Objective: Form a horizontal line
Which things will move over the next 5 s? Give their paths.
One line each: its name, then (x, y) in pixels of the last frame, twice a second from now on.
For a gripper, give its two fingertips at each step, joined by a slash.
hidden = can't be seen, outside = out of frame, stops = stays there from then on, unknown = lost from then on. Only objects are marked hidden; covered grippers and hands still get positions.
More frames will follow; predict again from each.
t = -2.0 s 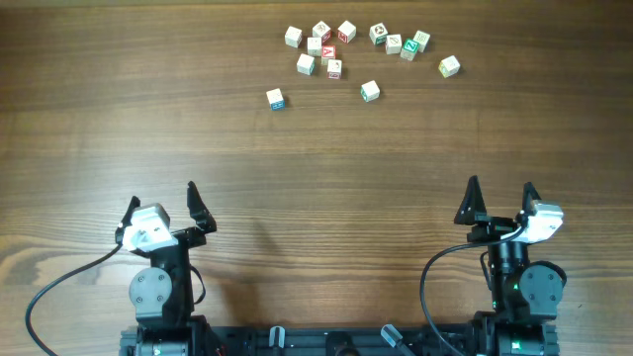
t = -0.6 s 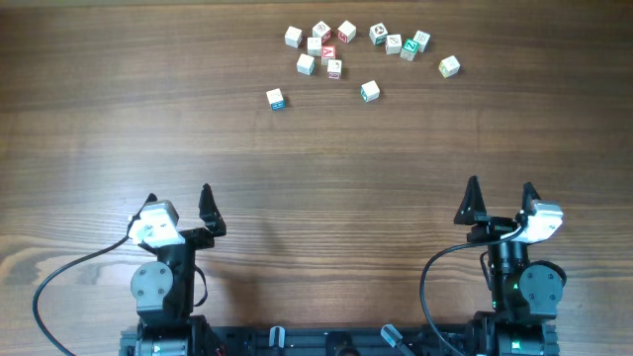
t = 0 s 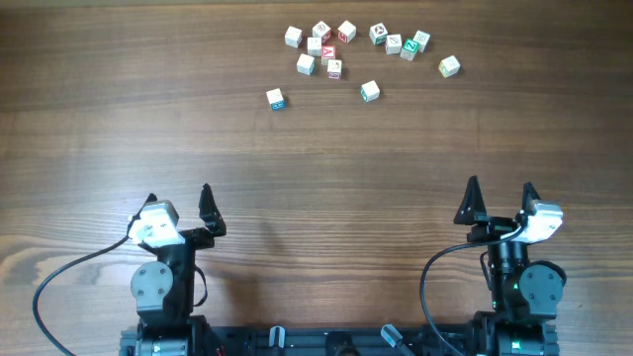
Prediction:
robot's left gripper: (150, 196)/(202, 187) (150, 196)/(202, 187) (149, 192)/(201, 184) (154, 168)/(212, 169) (196, 122)/(245, 122) (211, 109)/(260, 104) (222, 94)/(270, 86) (259, 86)/(294, 72) (264, 98)/(282, 91) (273, 93)/(285, 89) (306, 119)/(318, 118)

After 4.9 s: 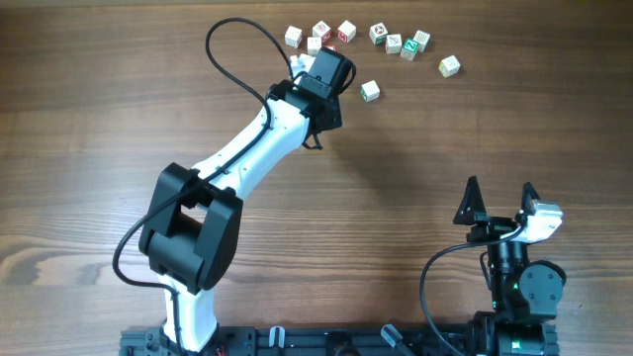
robot's left gripper: (308, 114)/(320, 112) (307, 130)/(318, 130) (305, 133)/(318, 133) (299, 140)/(323, 141) (285, 111)/(334, 112) (169, 193)/(227, 185) (127, 245)/(191, 220) (124, 249)/(188, 223) stops
robot's right gripper: (473, 178)/(524, 183) (473, 178)/(524, 183) (473, 178)/(524, 183) (473, 178)/(524, 183) (473, 178)/(524, 183) (473, 178)/(524, 183) (473, 178)/(524, 183) (473, 178)/(524, 183) (445, 186)/(459, 192) (435, 115)/(471, 130) (363, 72)/(405, 63)

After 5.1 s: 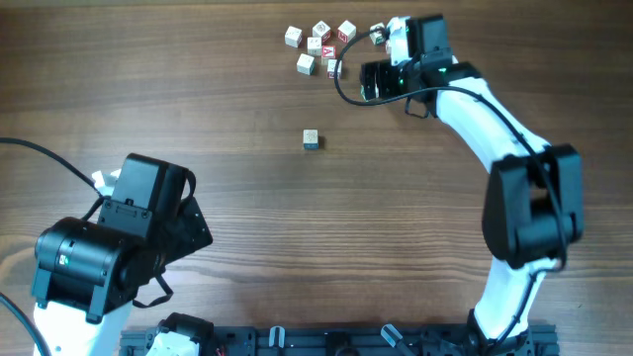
white block with teal side: (370, 91) hidden hidden hidden hidden hidden (338, 140) stops
block with green Z: hidden (409, 49) hidden hidden hidden (409, 49) (409, 49) hidden hidden hidden (432, 74)
robot's right gripper: (362, 78)/(403, 68) (356, 92)/(376, 85) (379, 79)/(392, 78) (358, 120)/(371, 122) (340, 131)/(352, 133) (329, 138)/(346, 139) (327, 101)/(372, 107) (390, 46)/(434, 58) (365, 24)/(399, 21) (378, 45)/(396, 42) (400, 15)/(412, 17)

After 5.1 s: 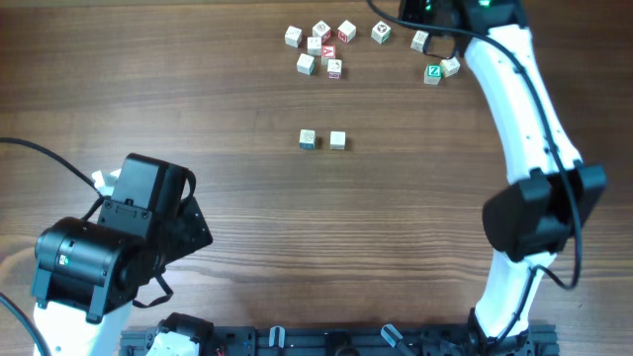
robot's right gripper: (404, 7)/(416, 10) (410, 66)/(423, 69) (370, 128)/(381, 130) (364, 127)/(375, 128) (361, 126)/(372, 127) (363, 129)/(375, 130) (357, 131)/(374, 133) (359, 134)/(371, 136) (363, 141)/(374, 142) (358, 144)/(370, 144) (347, 143)/(374, 145)

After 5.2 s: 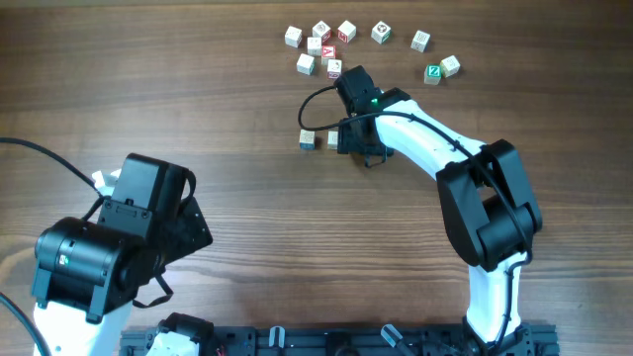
white block with blue side: (308, 139) (308, 139) hidden hidden hidden hidden hidden hidden hidden hidden (320, 140)
robot's right gripper: (348, 145)/(377, 146) (353, 128)/(376, 129) (280, 131)/(284, 131) (290, 139)/(294, 139) (296, 138)/(298, 138) (294, 130)/(296, 130) (294, 130)/(296, 130) (299, 133)/(299, 133) (305, 123)/(305, 123) (305, 133)/(306, 133) (383, 106)/(383, 106)

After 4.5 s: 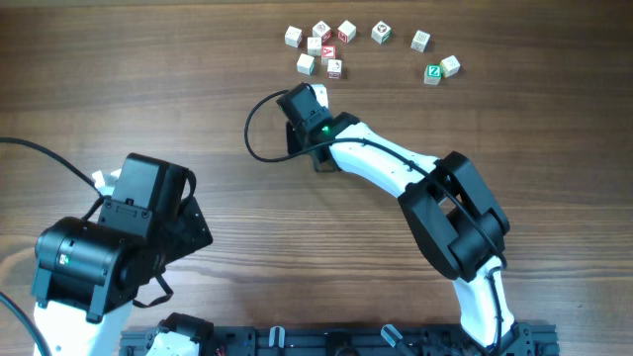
white block with dark marking: hidden (364, 141) (364, 141) (363, 141) (358, 140) (355, 140) (353, 140) stops
robot's right gripper: (305, 133)/(306, 133) (383, 106)/(383, 106) (388, 140)/(389, 140) (377, 143)/(377, 143) (368, 136)/(368, 136) (365, 138)/(365, 138) (365, 142)/(366, 142) (364, 143)/(364, 143) (364, 144)/(364, 144) (362, 145)/(362, 145) (361, 129)/(361, 129)

